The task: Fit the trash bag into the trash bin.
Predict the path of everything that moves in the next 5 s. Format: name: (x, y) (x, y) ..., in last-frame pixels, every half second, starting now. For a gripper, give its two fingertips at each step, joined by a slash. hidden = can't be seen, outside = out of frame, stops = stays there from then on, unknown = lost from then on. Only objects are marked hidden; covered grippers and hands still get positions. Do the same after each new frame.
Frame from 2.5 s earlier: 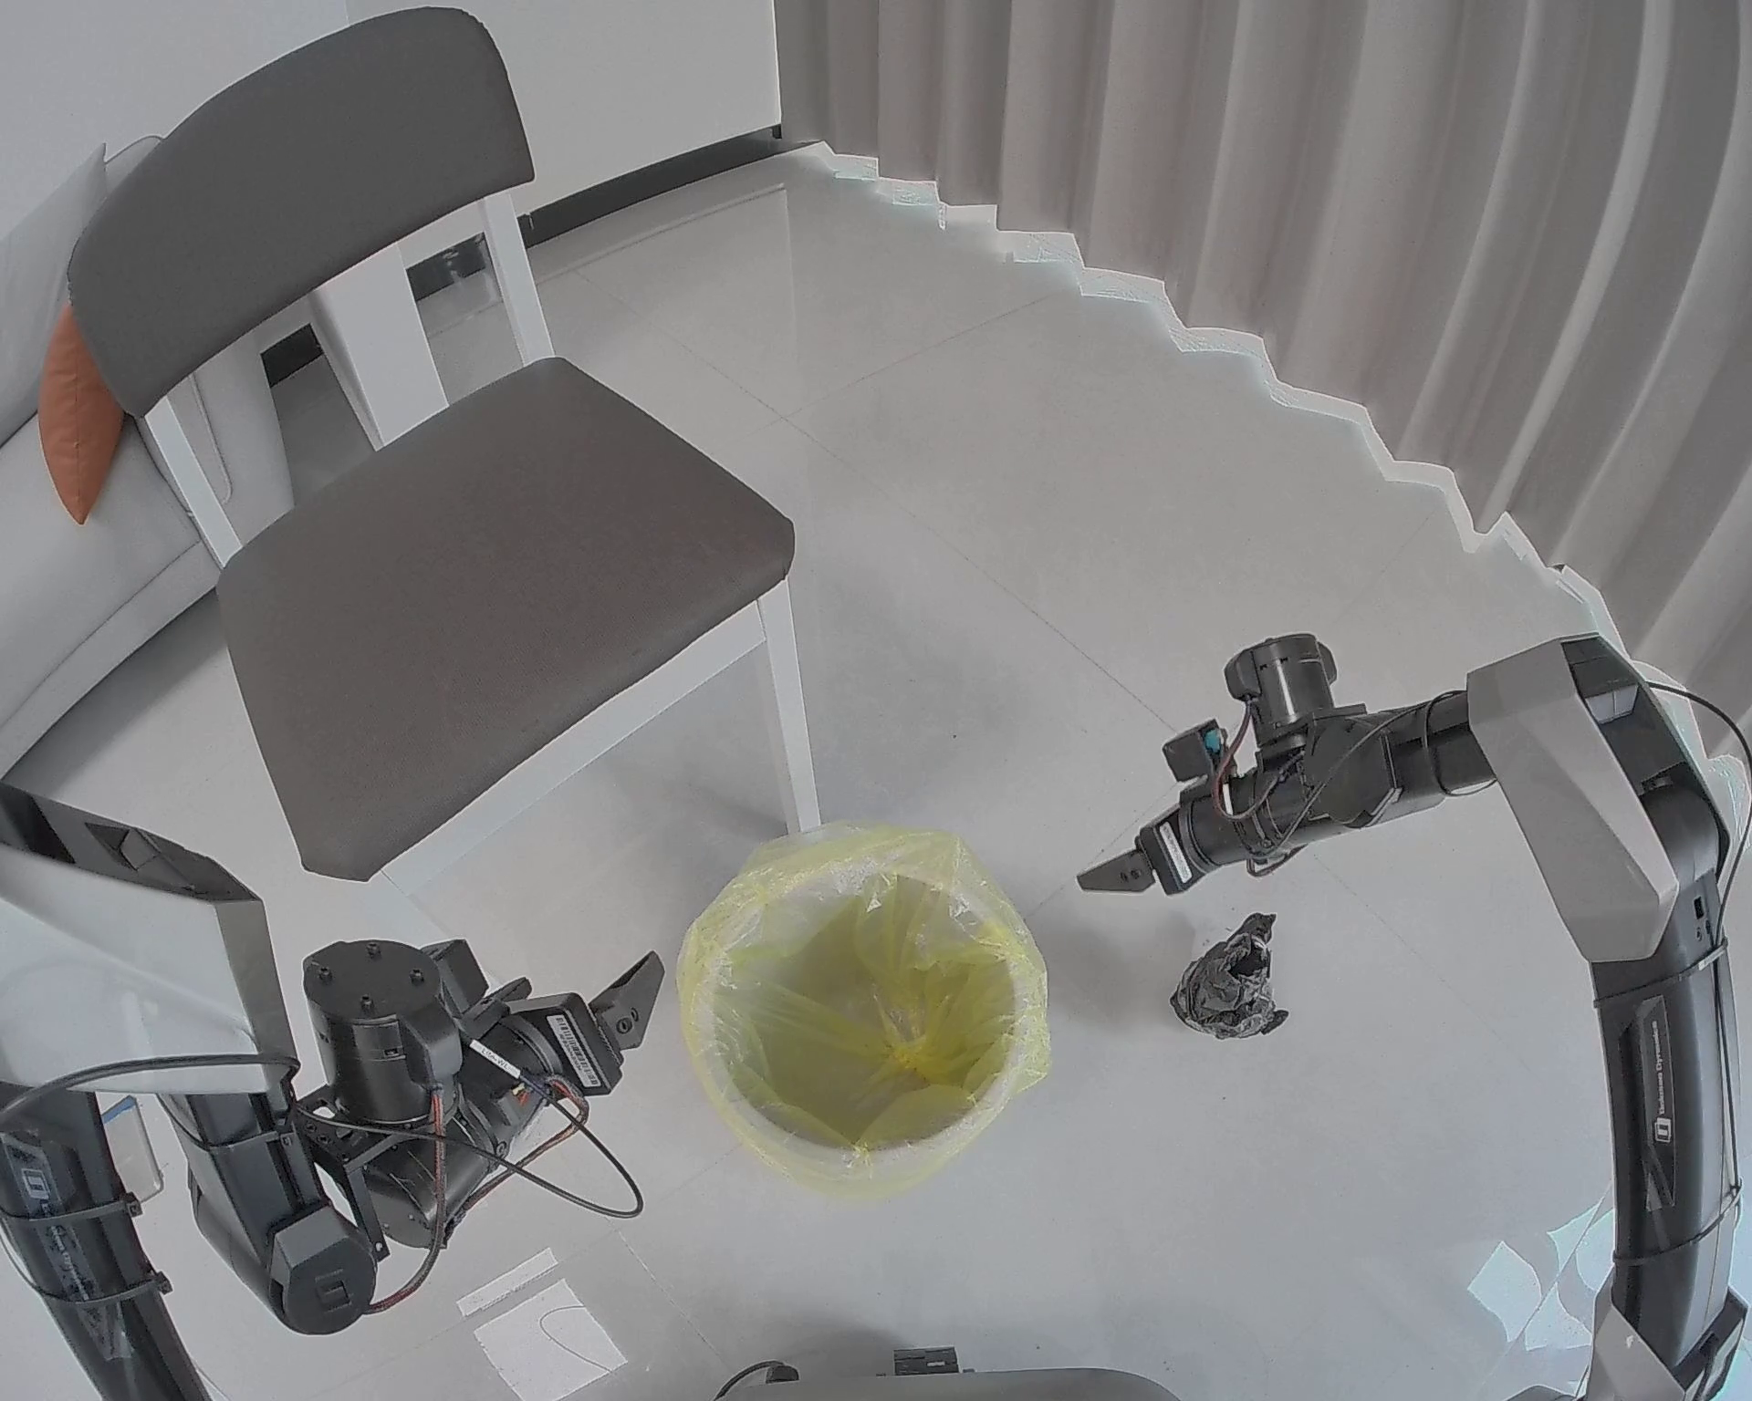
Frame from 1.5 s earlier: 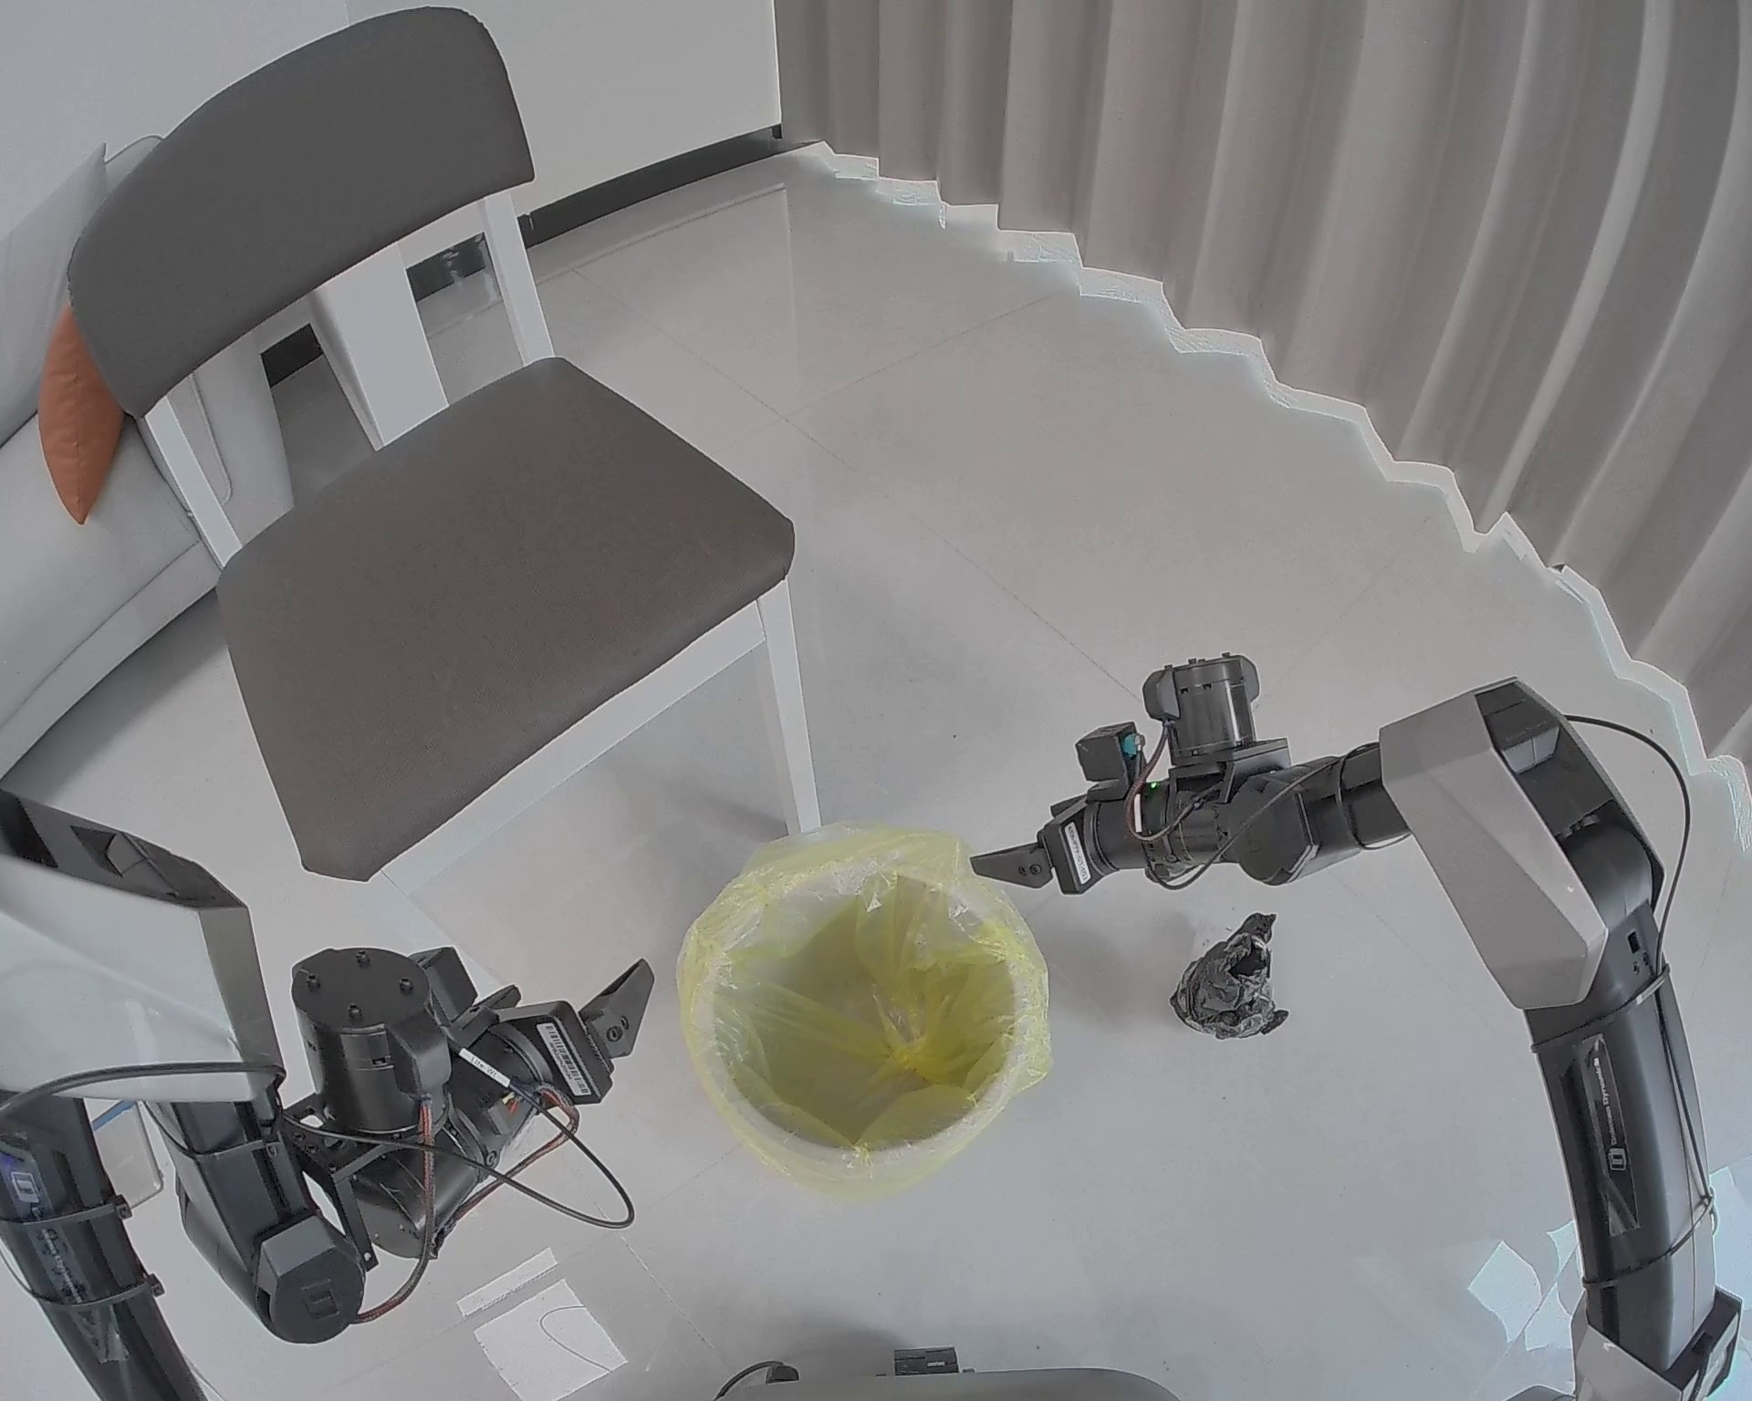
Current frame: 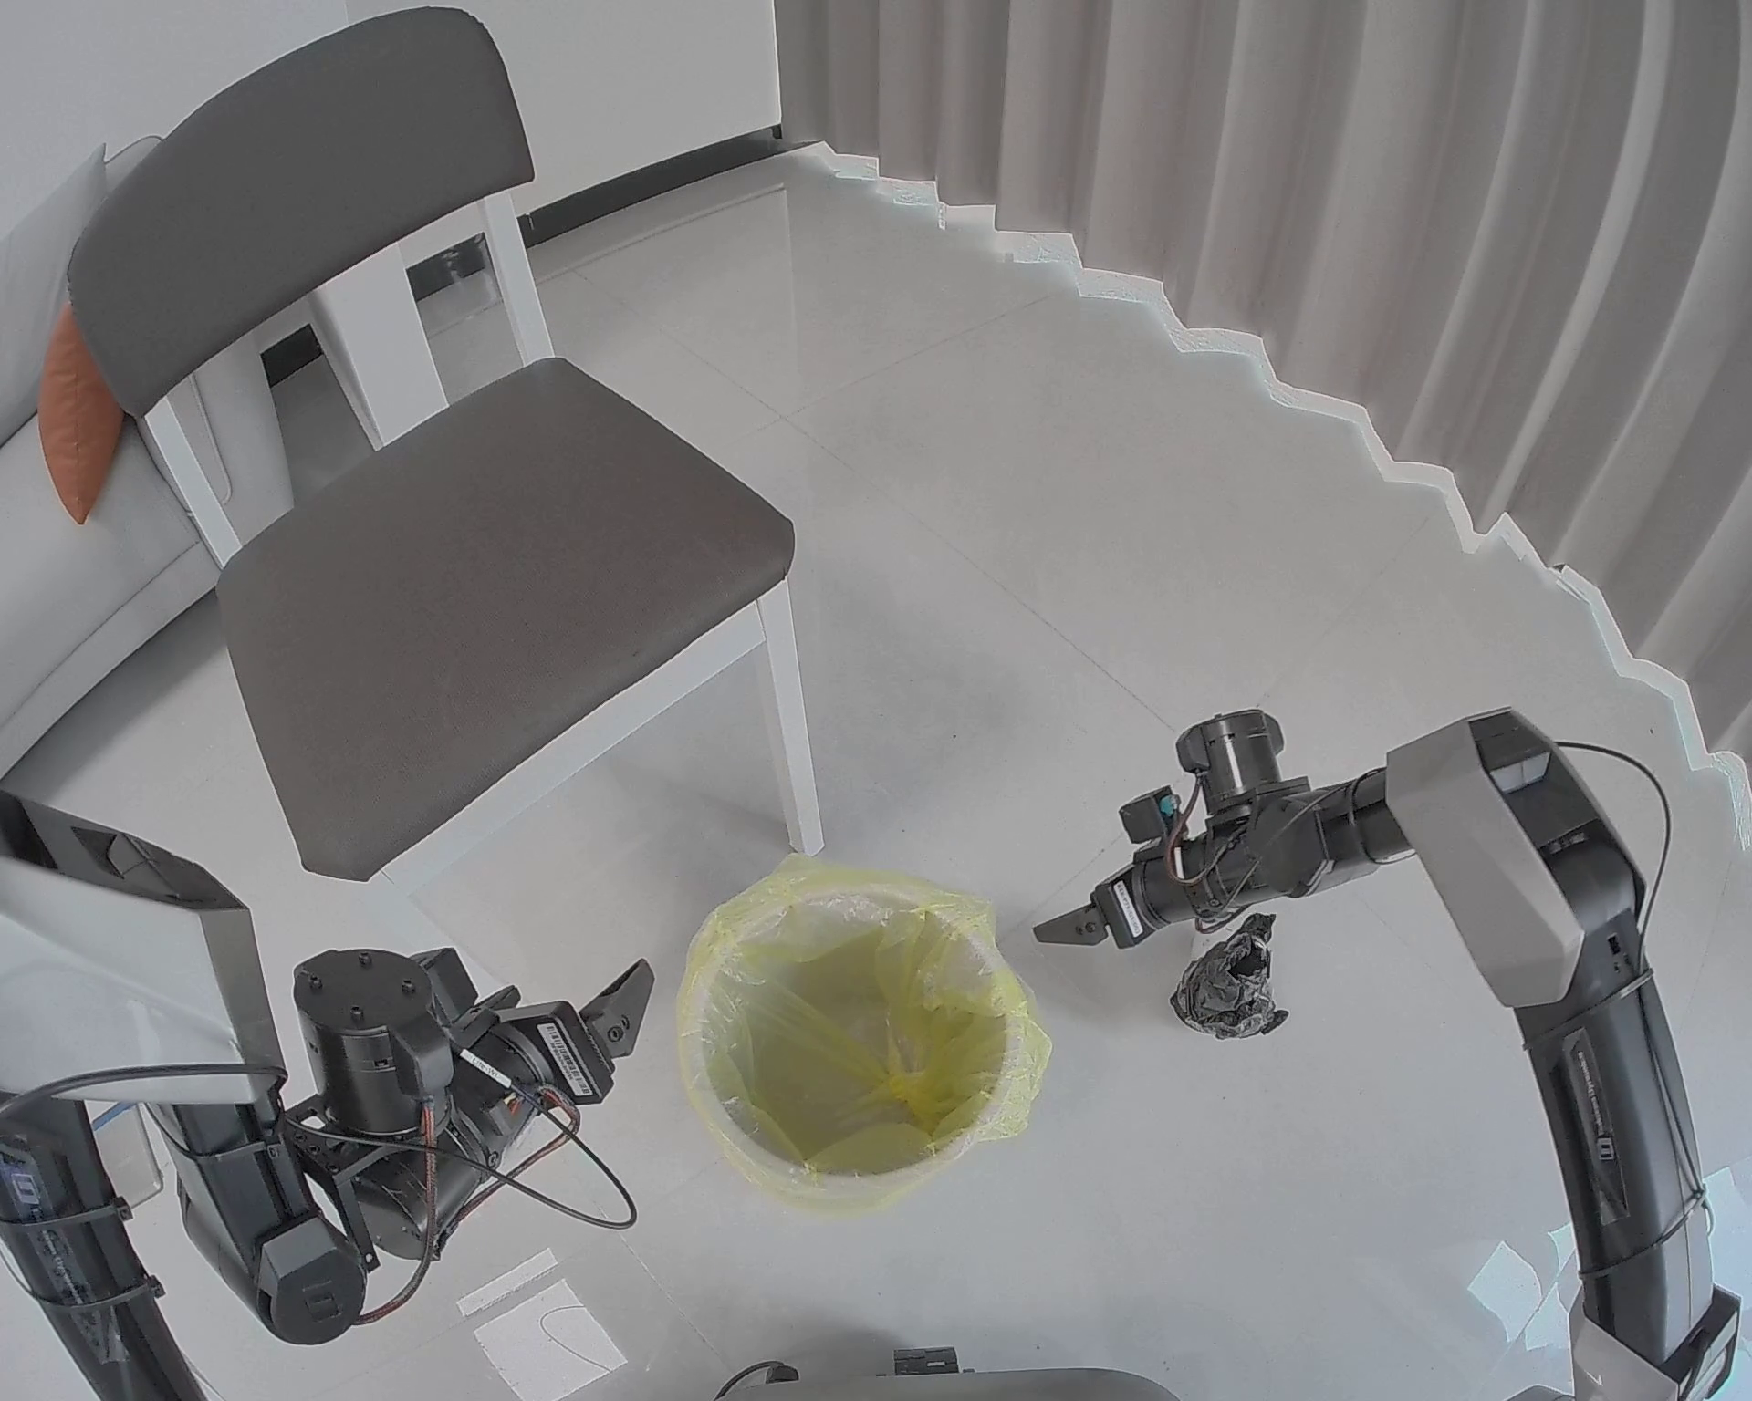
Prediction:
crumpled black plastic bag: (1229, 982) (1229, 982) (1229, 982) (1229, 982) (1229, 982) (1229, 983) (1226, 988) (1222, 984) (1214, 967) (1145, 836) (922, 931)
robot's right gripper: (1039, 931)/(1110, 887) (1067, 948)/(1140, 896) (997, 981)/(1069, 929) (1027, 953)/(1098, 910) (1165, 900)/(1239, 849) (1221, 952)/(1292, 896) (1205, 984)/(1273, 930) (1237, 965)/(1242, 961) (1252, 943)/(1255, 941) (1228, 772)/(1231, 768) (967, 858)/(971, 851)

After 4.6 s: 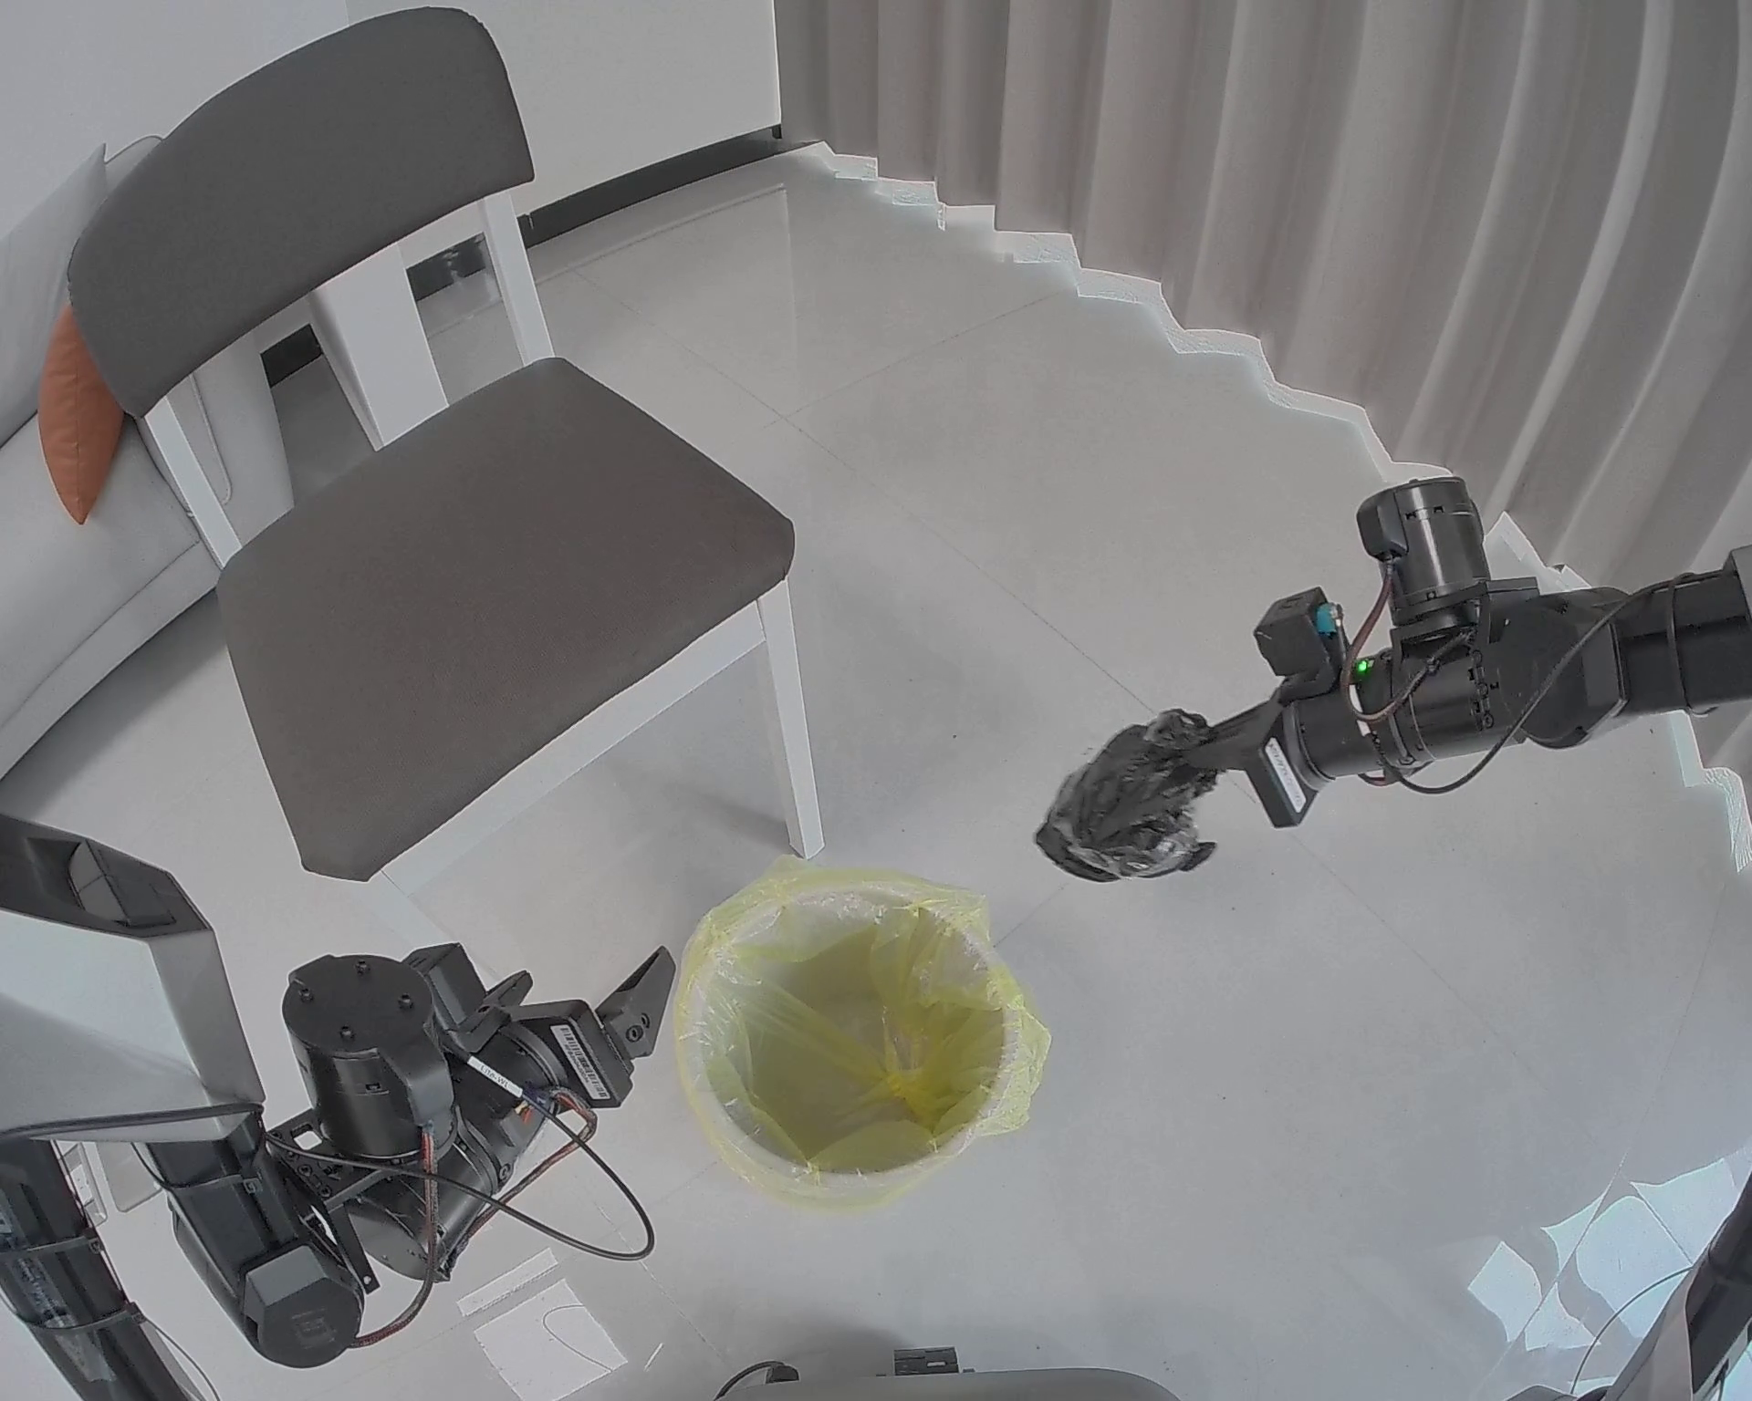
crumpled black plastic bag: (1128, 804) (871, 963) (860, 1044) (860, 1086) (876, 1070) (855, 1102) (846, 1113) stops
robot's left gripper: (533, 984)/(668, 967) (530, 981)/(665, 962) (495, 935)/(627, 907) (472, 908)/(601, 873) (462, 899)/(590, 862) (458, 895)/(586, 857) (458, 898)/(586, 860) (503, 919)/(646, 935) (504, 935)/(649, 977) (311, 946)/(452, 999) (99, 1060)/(209, 1126)
robot's right gripper: (1187, 754)/(1190, 749) (927, 891)/(931, 884) (863, 1021)/(866, 1014) (895, 1058)/(898, 1053) (886, 1026)/(890, 1022) (855, 1078)/(904, 1004) (838, 1057)/(900, 964) (921, 940)/(1009, 845) (1248, 776)/(1365, 702) (1645, 741)/(1731, 700) outside

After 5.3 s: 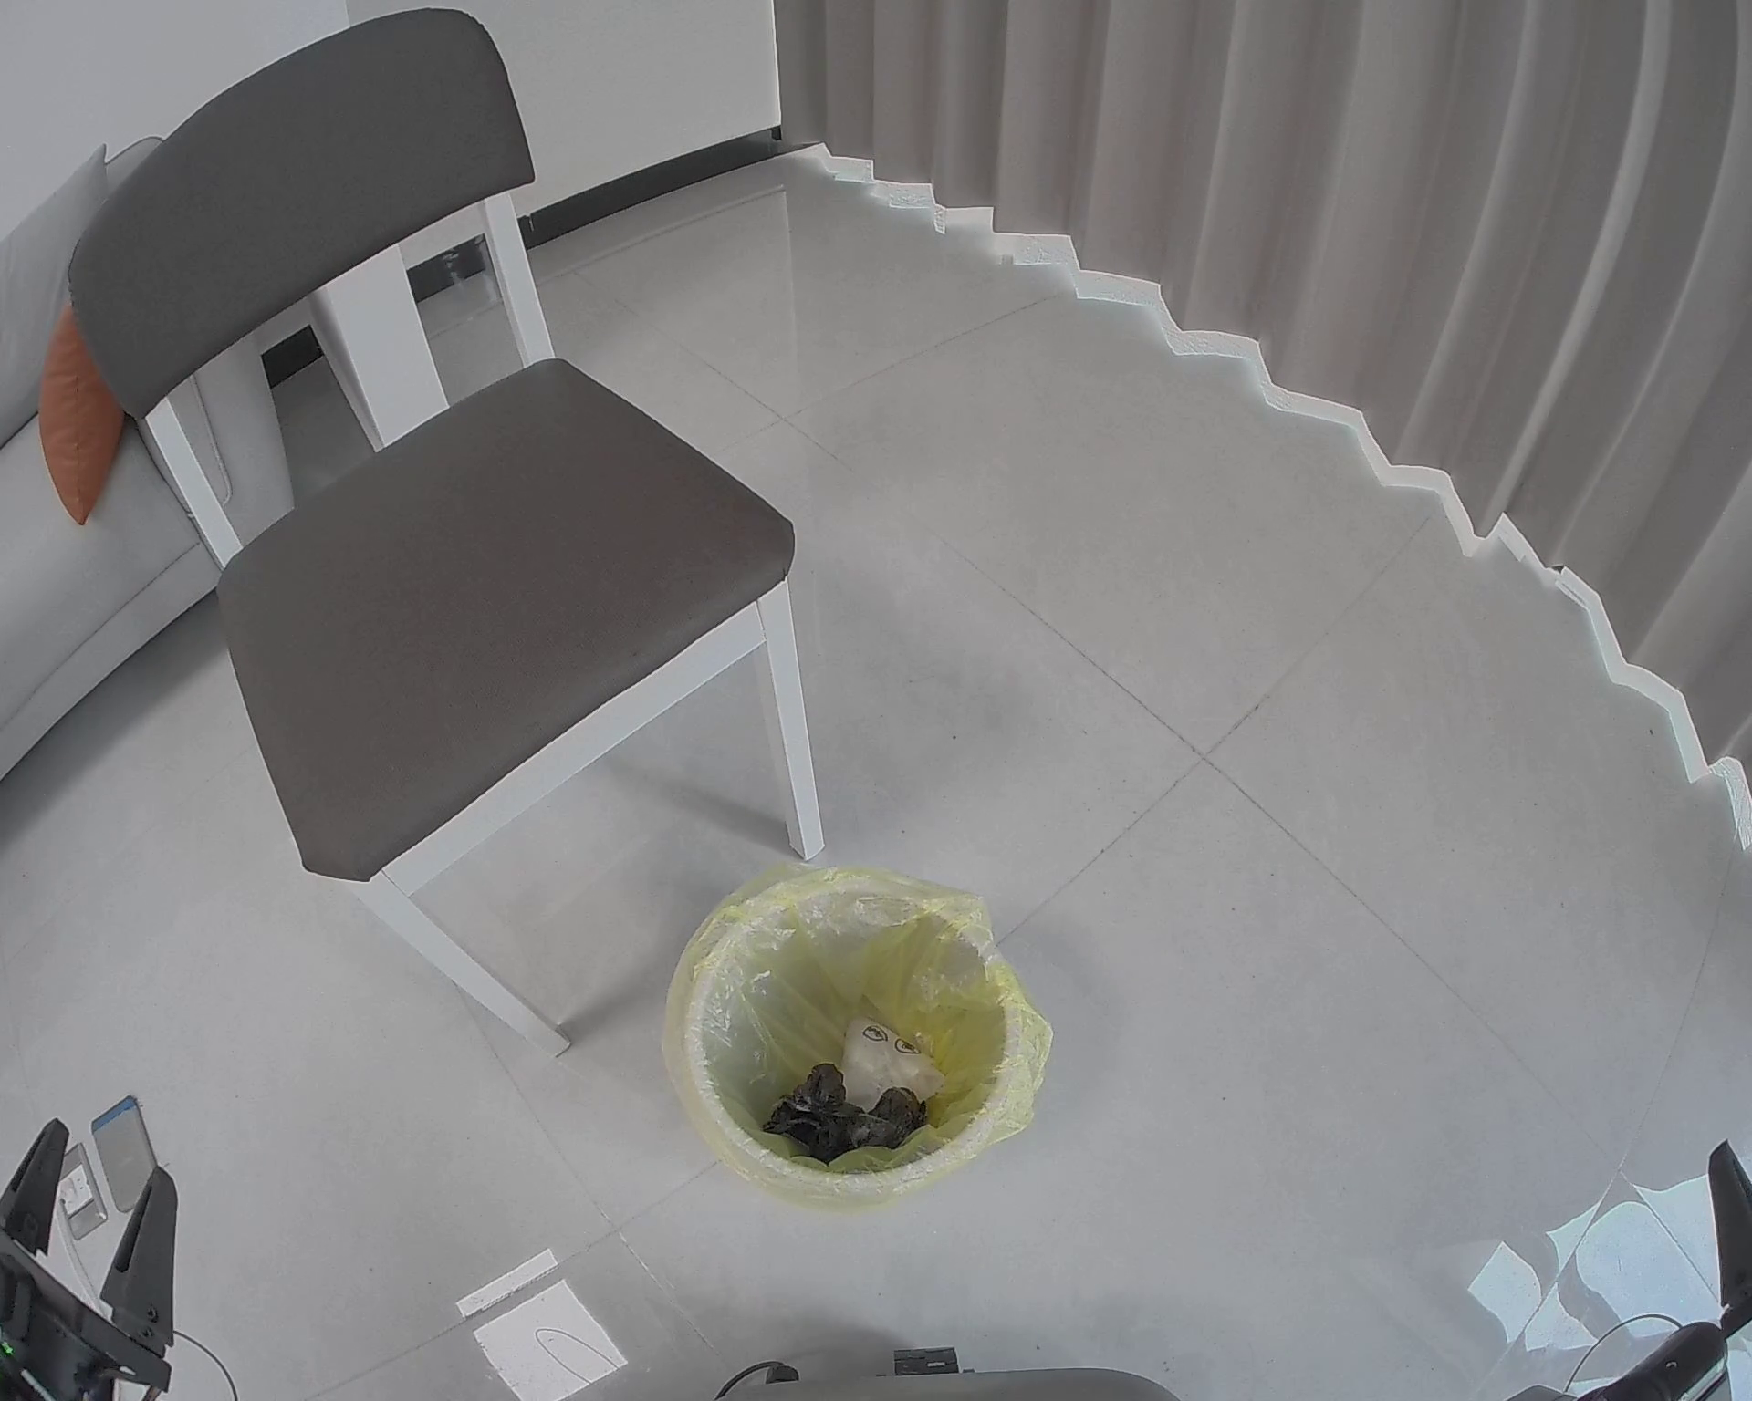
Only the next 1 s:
robot's left gripper: (71, 1133)/(176, 1185) (58, 1165)/(162, 1197) (83, 1179)/(203, 1231)
robot's right gripper: (1726, 1138)/outside (1666, 1169)/outside (1661, 1169)/(1744, 1099)

